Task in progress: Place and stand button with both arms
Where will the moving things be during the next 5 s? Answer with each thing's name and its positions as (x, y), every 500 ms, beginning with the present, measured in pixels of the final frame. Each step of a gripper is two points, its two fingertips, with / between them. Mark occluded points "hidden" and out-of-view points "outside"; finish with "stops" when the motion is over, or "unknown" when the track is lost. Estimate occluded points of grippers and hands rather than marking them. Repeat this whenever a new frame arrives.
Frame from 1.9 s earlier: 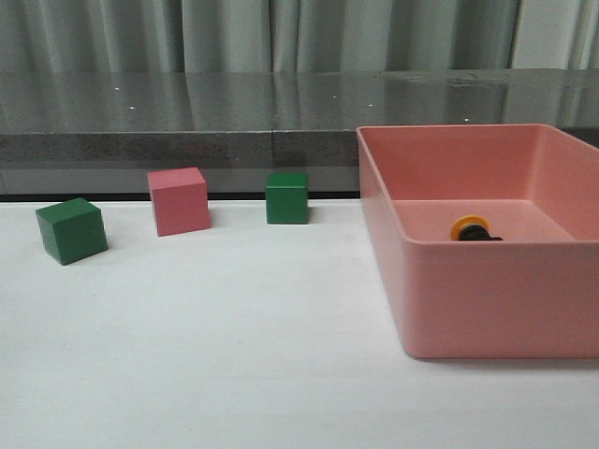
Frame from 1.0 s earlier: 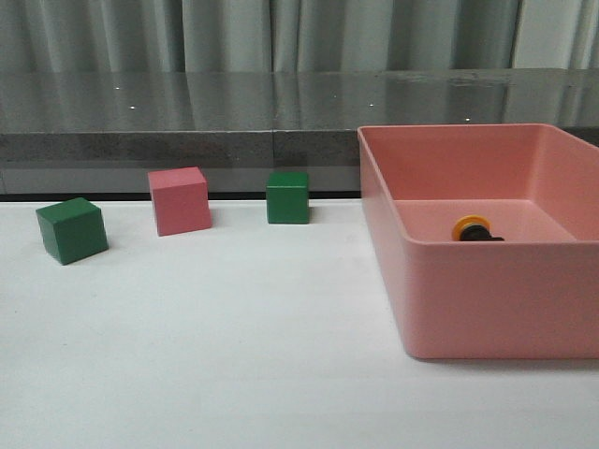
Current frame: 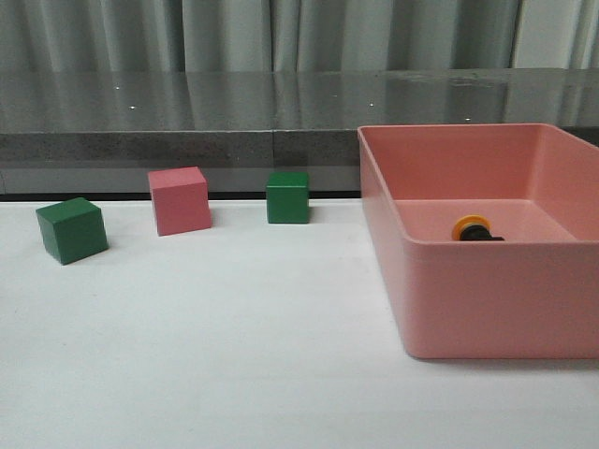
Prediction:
yellow-capped push button: (486, 239) (486, 239) (486, 240) (474, 214) (399, 83) (326, 132) (255, 226) (216, 294) (218, 299) stops
robot's right gripper: outside (512, 150)/(582, 150) (461, 242)/(523, 238) (468, 263)/(507, 260) (406, 85)/(438, 77) (275, 171)/(285, 146) (218, 301)/(225, 266) (220, 316)/(227, 272) (205, 255)/(220, 212) (283, 28)/(283, 28) outside

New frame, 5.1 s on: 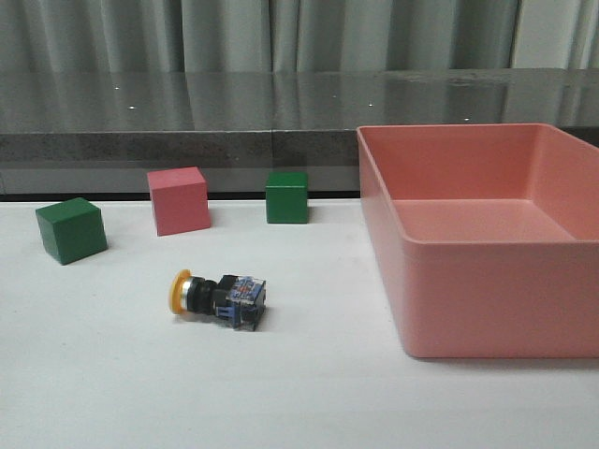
robot's left gripper: outside outside outside outside outside outside (77, 134)/(103, 161) (184, 159)/(178, 188) (207, 180)/(202, 210) (209, 178)/(201, 213) (210, 224)/(199, 263)

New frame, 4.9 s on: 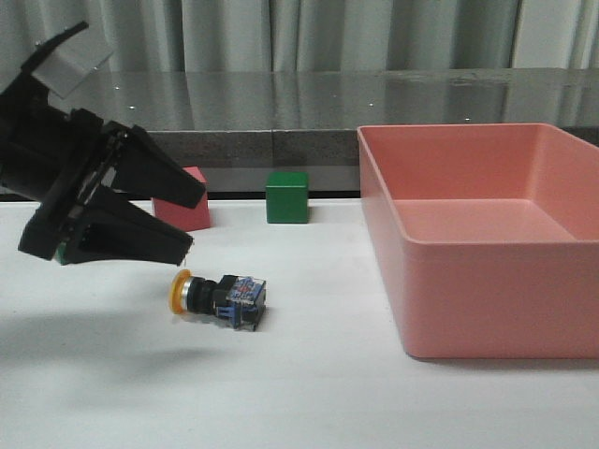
yellow-capped push button: (218, 299) (219, 300) (220, 300) (199, 272) (163, 224) (142, 206) (143, 233) (144, 260) (144, 271) stops
robot's left gripper: (209, 204)/(197, 243) (217, 260)/(208, 301) (219, 288)/(215, 314) (215, 247)/(212, 265) (178, 155)/(168, 177) (153, 179)/(134, 203) (152, 234)/(132, 258) (156, 251)/(136, 275) (164, 245)/(132, 284) (137, 198)/(98, 247) (0, 102)/outside

